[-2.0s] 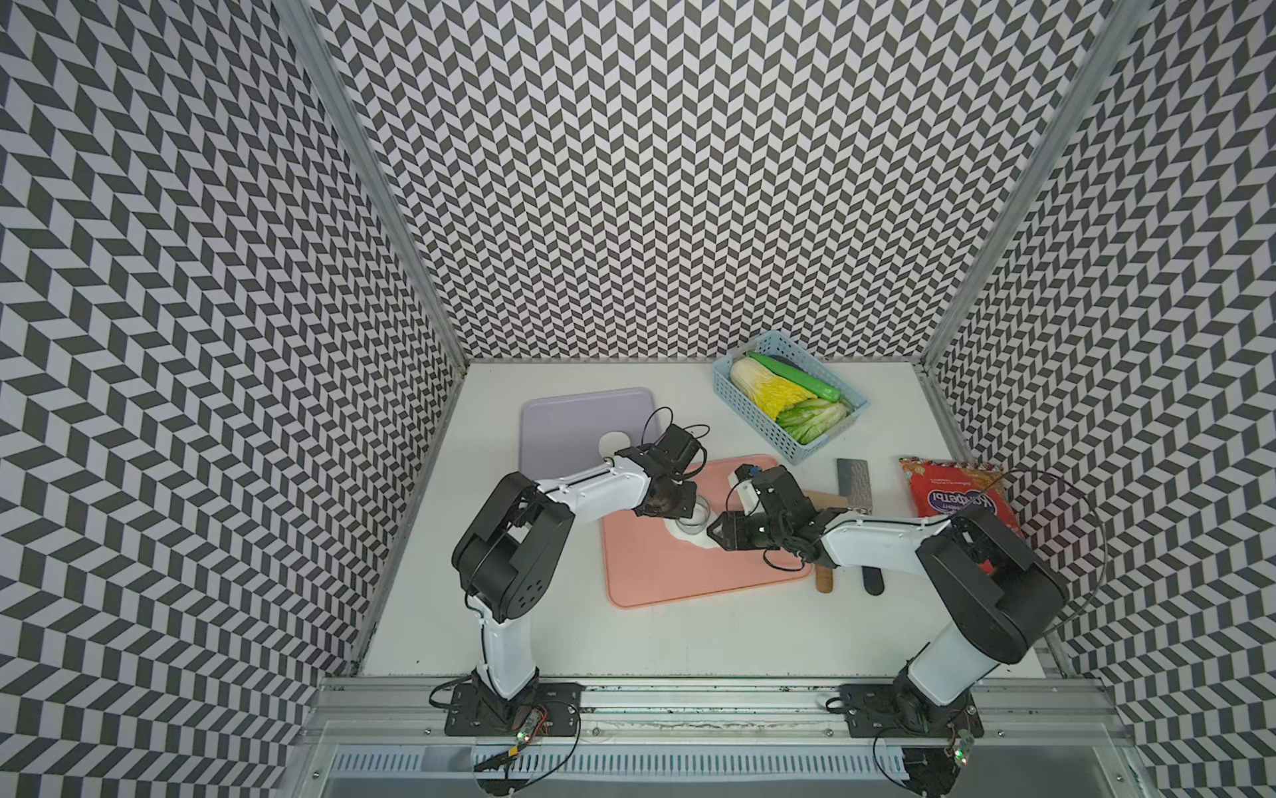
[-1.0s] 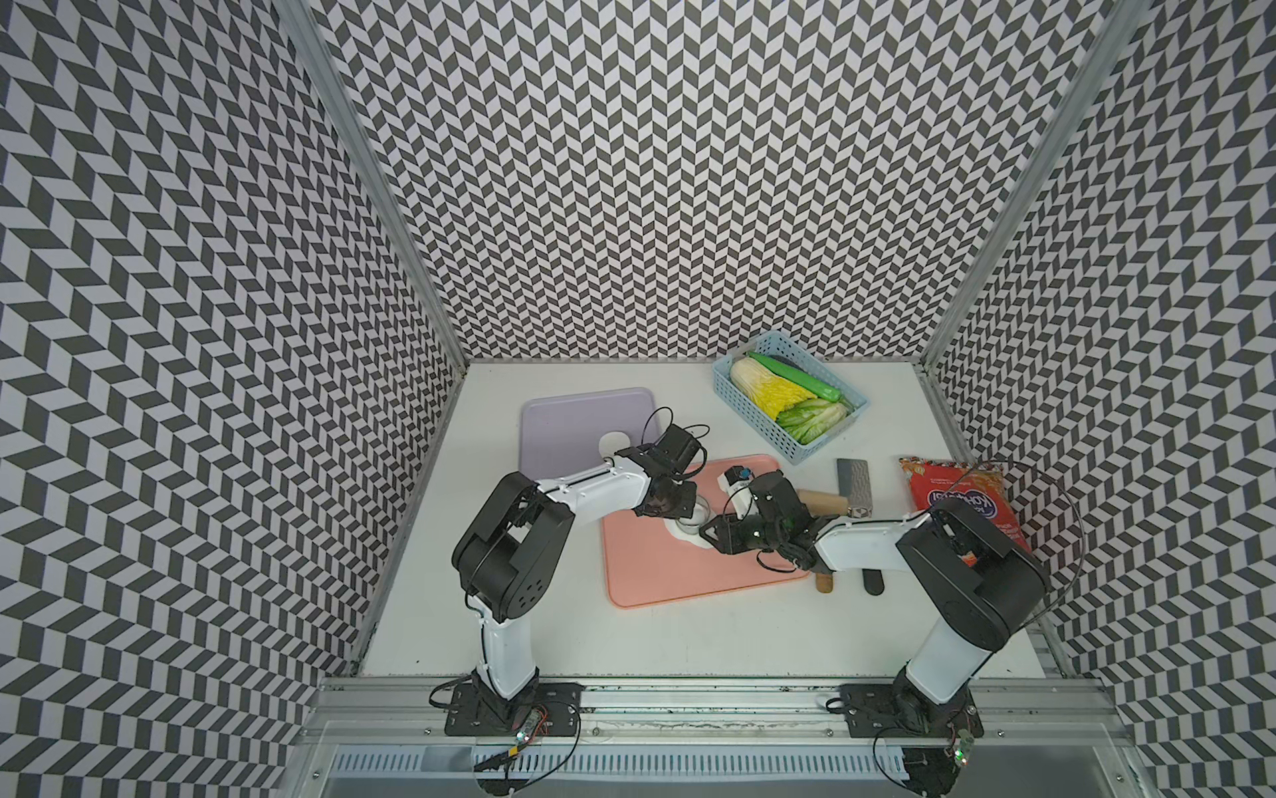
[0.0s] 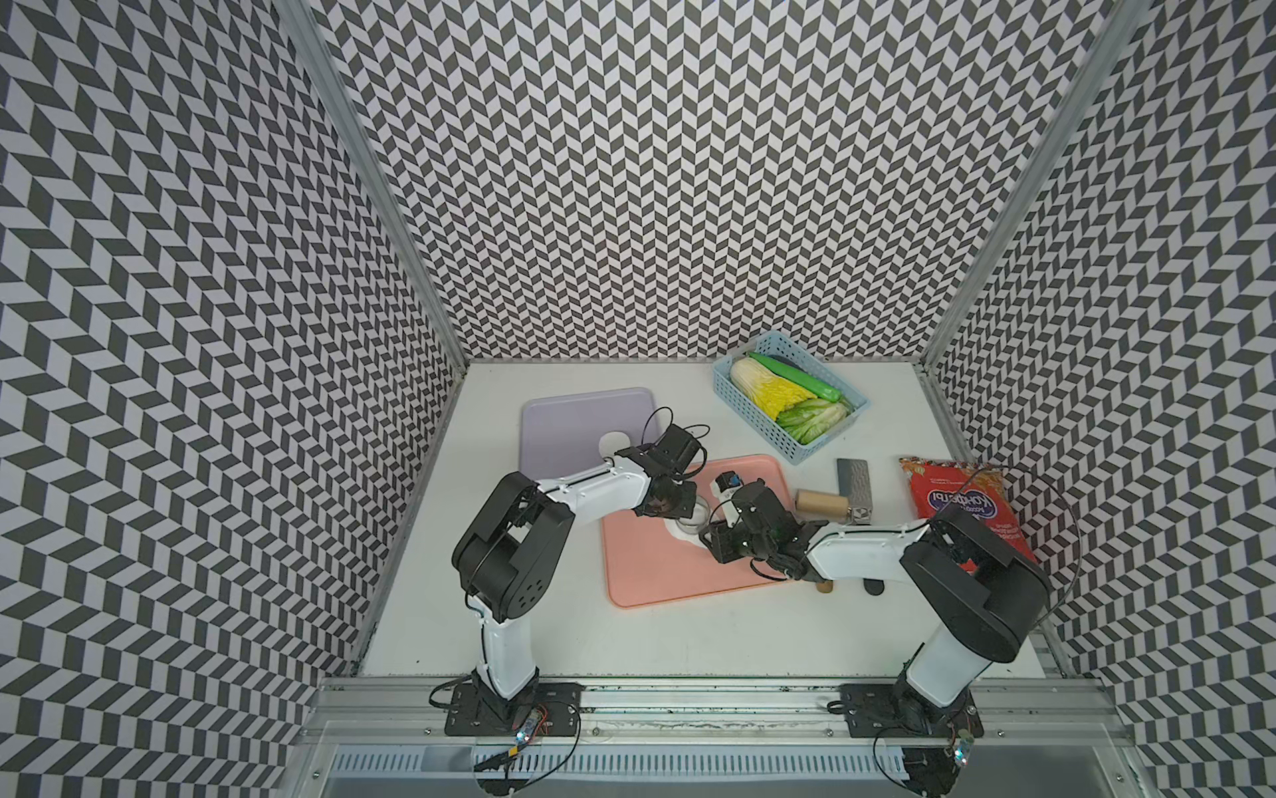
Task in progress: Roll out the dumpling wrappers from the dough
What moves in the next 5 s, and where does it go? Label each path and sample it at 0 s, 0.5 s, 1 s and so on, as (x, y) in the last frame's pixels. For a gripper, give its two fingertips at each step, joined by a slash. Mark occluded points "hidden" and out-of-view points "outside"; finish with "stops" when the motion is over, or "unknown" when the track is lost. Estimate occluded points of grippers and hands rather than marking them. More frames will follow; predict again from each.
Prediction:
robot's right gripper: (698, 538)/(711, 534) (706, 535)/(708, 534) (708, 532)/(710, 532) (707, 530)/(708, 530) (707, 522)/(708, 522) (702, 511)/(704, 511) (716, 508)/(717, 508) (706, 487)/(707, 487) (702, 488)/(703, 488) stops

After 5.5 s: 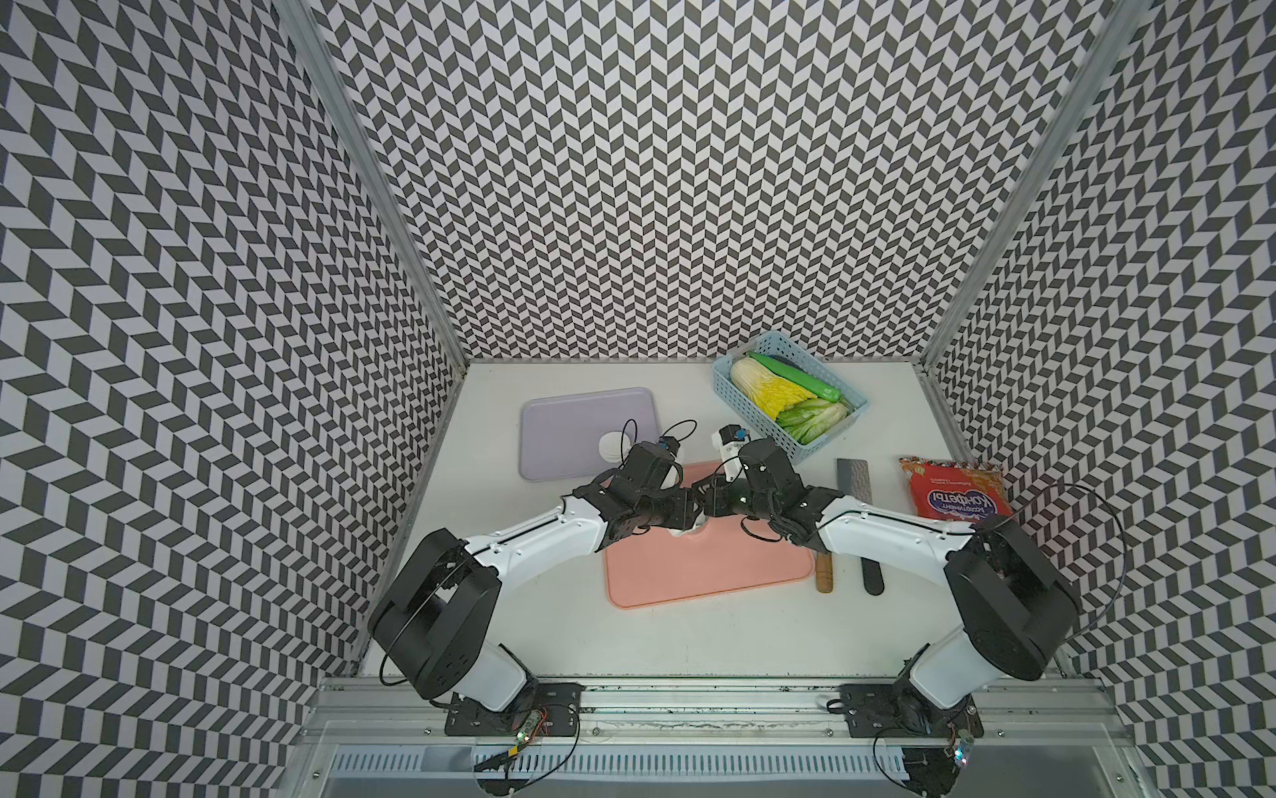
robot's left gripper: (680, 504)/(703, 507) (685, 505)/(702, 507) (694, 504)/(695, 504) (692, 501)/(693, 501) (691, 500)/(692, 500) (684, 495)/(685, 495) (671, 494)/(672, 494) (661, 490)/(662, 490) (647, 492)/(648, 491) (631, 492)/(632, 492) (614, 491)/(615, 490)
robot's right gripper: (691, 488)/(693, 488) (690, 488)/(691, 488) (685, 487)/(699, 486) (695, 496)/(712, 495) (708, 511)/(721, 511) (701, 518)/(712, 519) (703, 515)/(707, 515) (706, 513)/(708, 513) (710, 513)/(712, 513) stops

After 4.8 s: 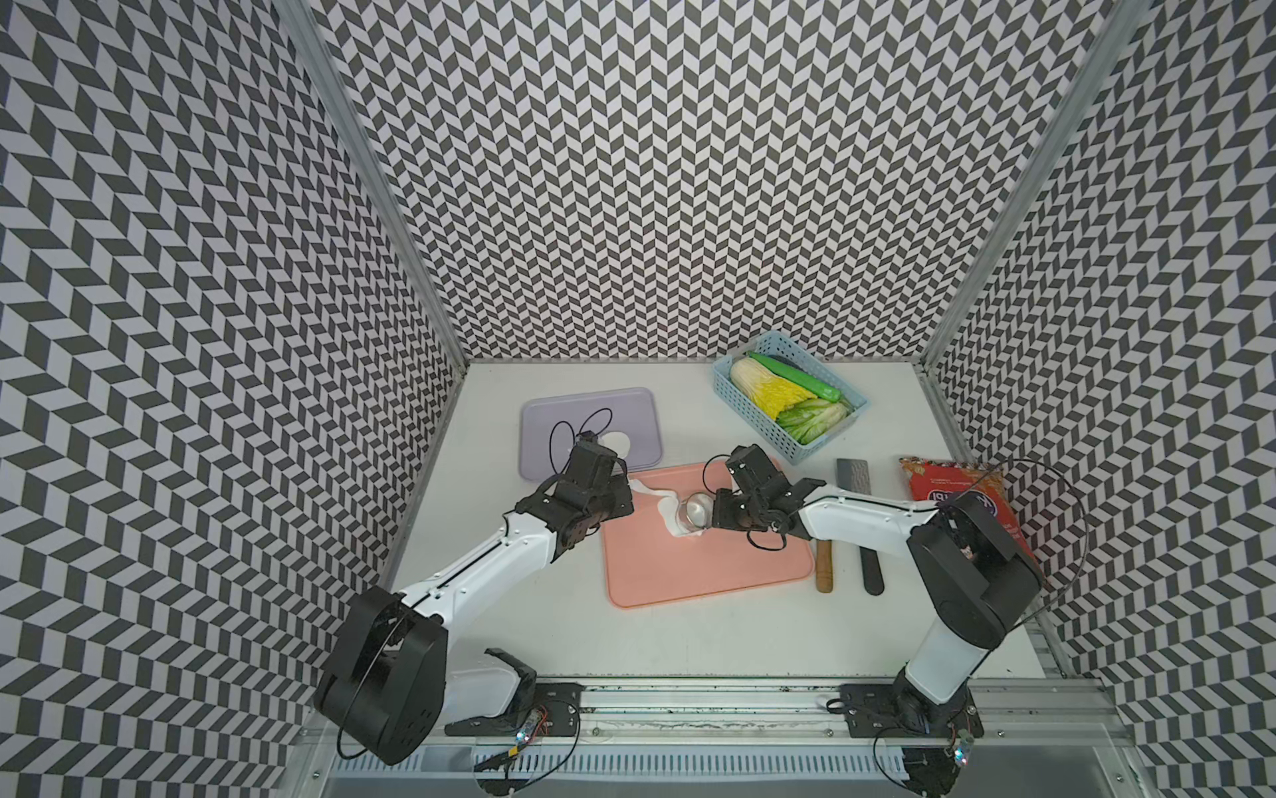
metal ring cutter: (696, 513) (704, 511) (708, 508) (714, 505) (720, 503) (735, 496) (731, 474) (715, 445) (706, 434) (700, 437) (692, 441)
white dough trimming: (670, 509) (664, 511) (660, 511) (647, 510) (630, 509) (626, 514) (634, 512) stops
robot's left gripper: (619, 491)/(620, 491) (608, 498)/(609, 497) (615, 509)/(616, 509) (615, 482)/(616, 482) (616, 486)/(617, 486) (616, 511)/(617, 511) (643, 512)/(644, 512) (628, 538)/(629, 538) (627, 530)/(628, 530) (627, 529)/(629, 529) (609, 521)/(633, 516)
robot's right gripper: (716, 512)/(717, 512) (723, 511)/(725, 512) (726, 509)/(728, 509) (727, 509)/(728, 509) (734, 506)/(736, 507) (758, 497)/(760, 498) (747, 467)/(749, 468) (731, 443)/(732, 443) (721, 436)/(722, 436) (714, 433)/(724, 437) (713, 444)/(729, 449)

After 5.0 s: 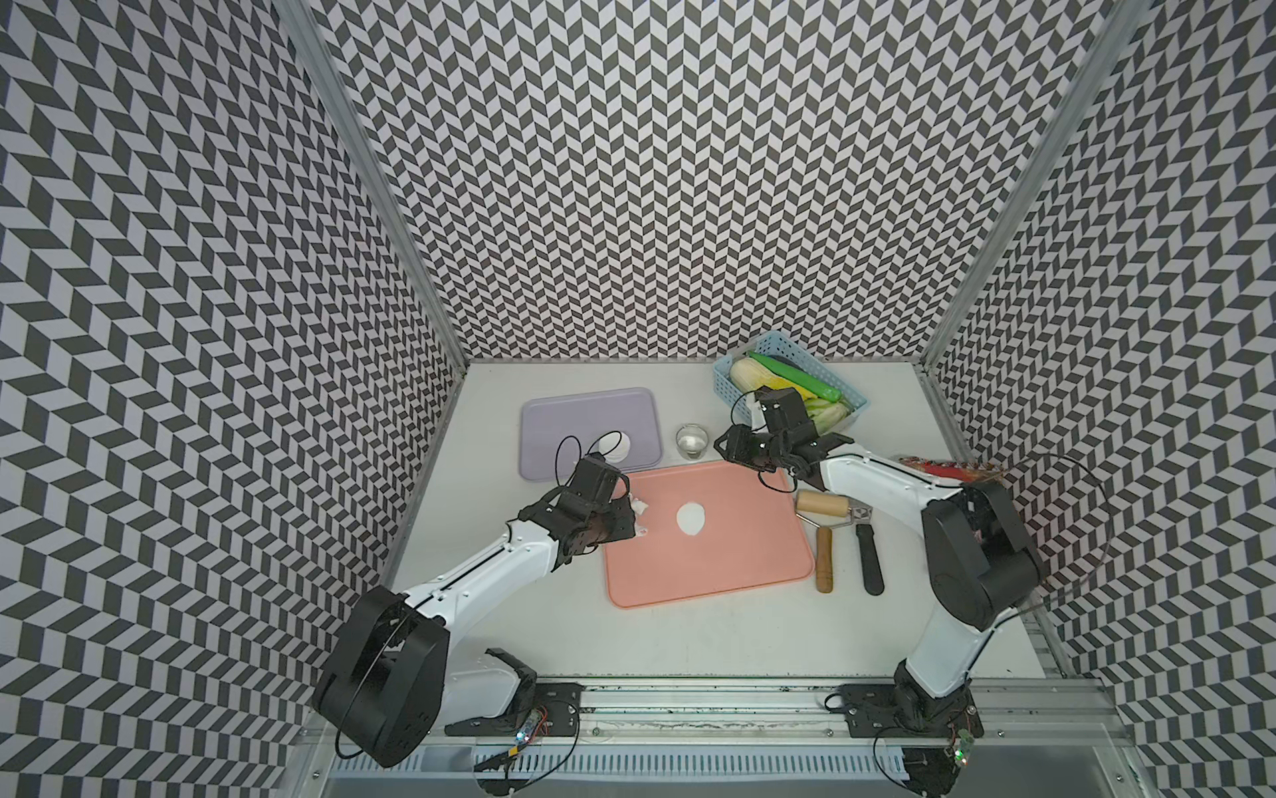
robot's right gripper: (713, 444)/(729, 449) (664, 485)/(684, 483) (631, 498)/(651, 493) (639, 501)/(660, 496) (648, 491)/(668, 487) (634, 495)/(654, 490) (643, 507)/(663, 501) (633, 512)/(653, 500) (626, 507)/(646, 494) (627, 518)/(647, 504) (627, 506)/(647, 496)

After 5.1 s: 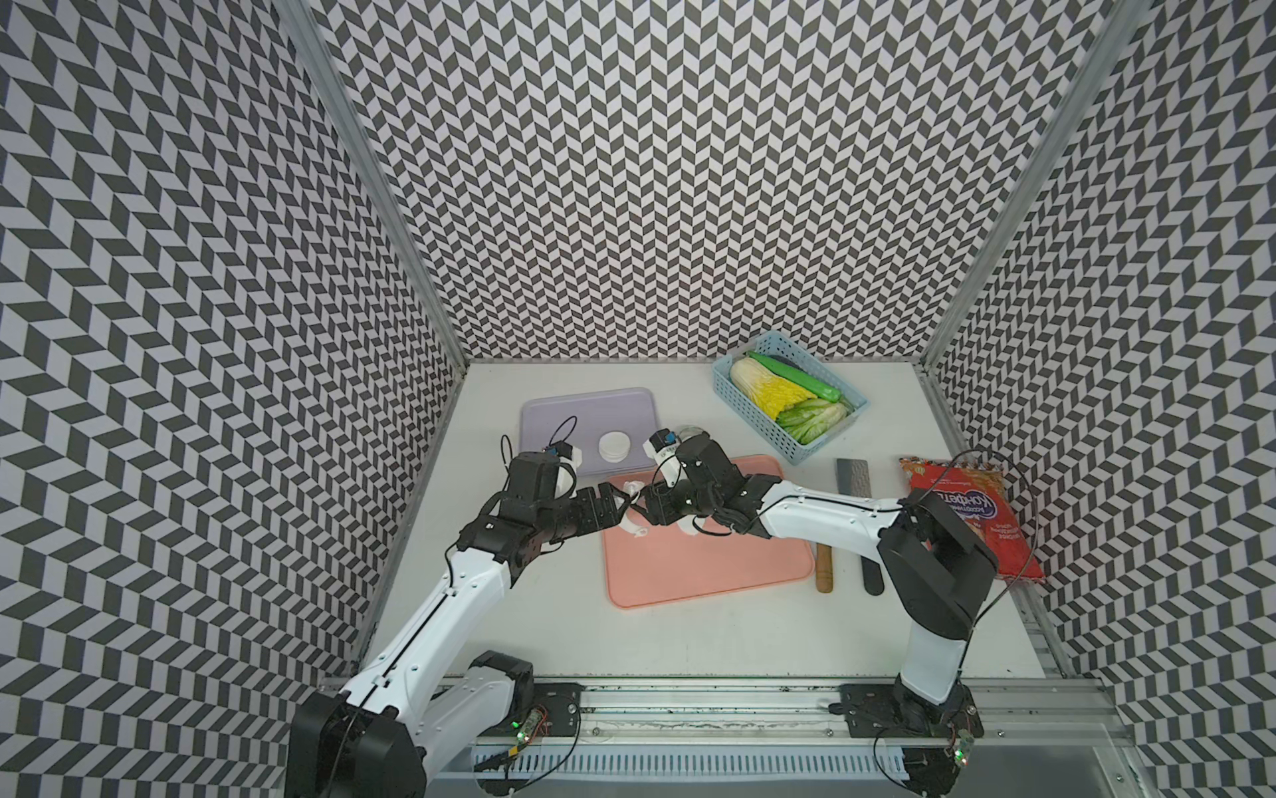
robot's right gripper: (628, 503)/(648, 494) (636, 525)/(654, 512) (625, 513)/(643, 500) (629, 506)/(646, 498) (615, 522)/(636, 507) (611, 521)/(643, 494) (608, 501)/(641, 485) (611, 505)/(644, 498) (622, 506)/(655, 501) (624, 505)/(656, 499) (646, 505)/(678, 498)

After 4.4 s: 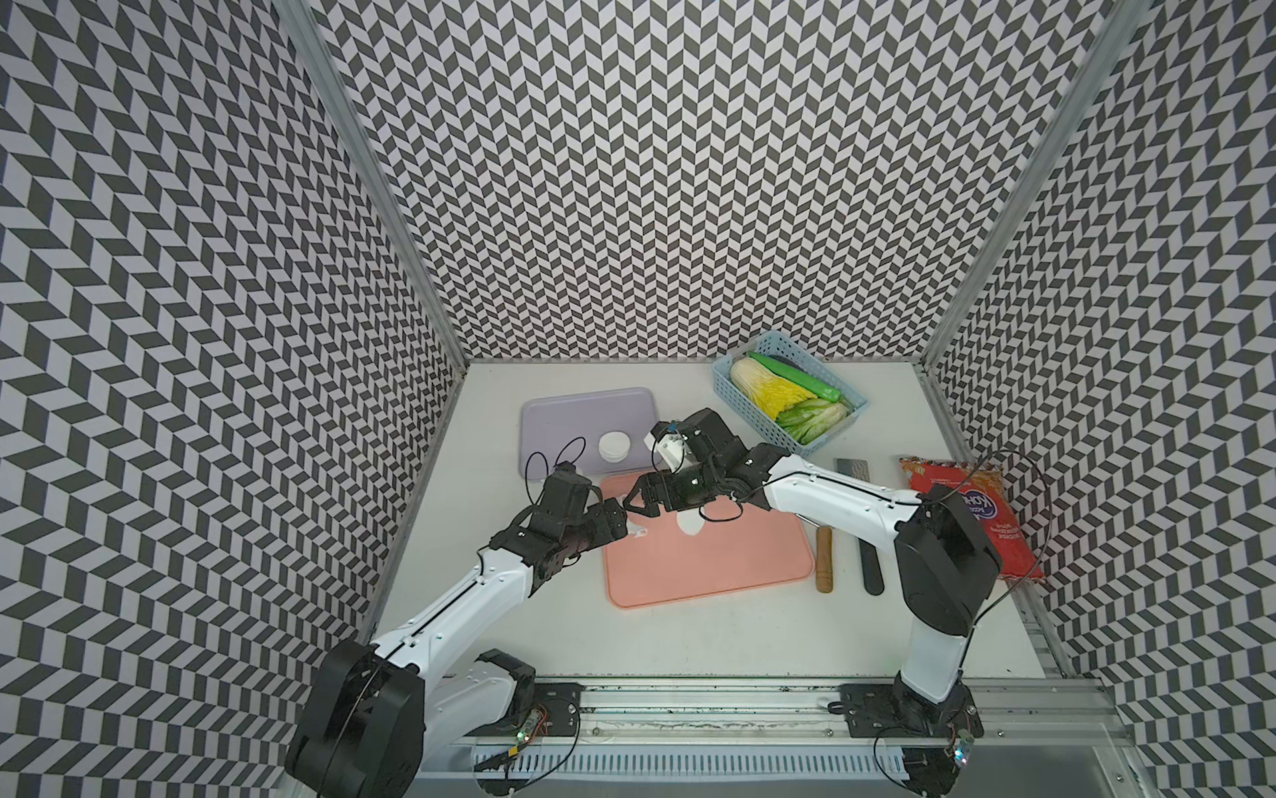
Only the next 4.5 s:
robot's left gripper: (586, 528)/(625, 513) (590, 521)/(628, 507) (591, 499)/(625, 487) (610, 516)/(633, 509) (631, 522)/(655, 517) (640, 522)/(665, 517) stops
robot's right gripper: (623, 506)/(655, 500) (640, 507)/(671, 501) (691, 494)/(721, 488) (770, 499)/(798, 501) (828, 500)/(861, 517) (858, 527)/(888, 548) (852, 540)/(873, 553) (851, 529)/(867, 538) stops

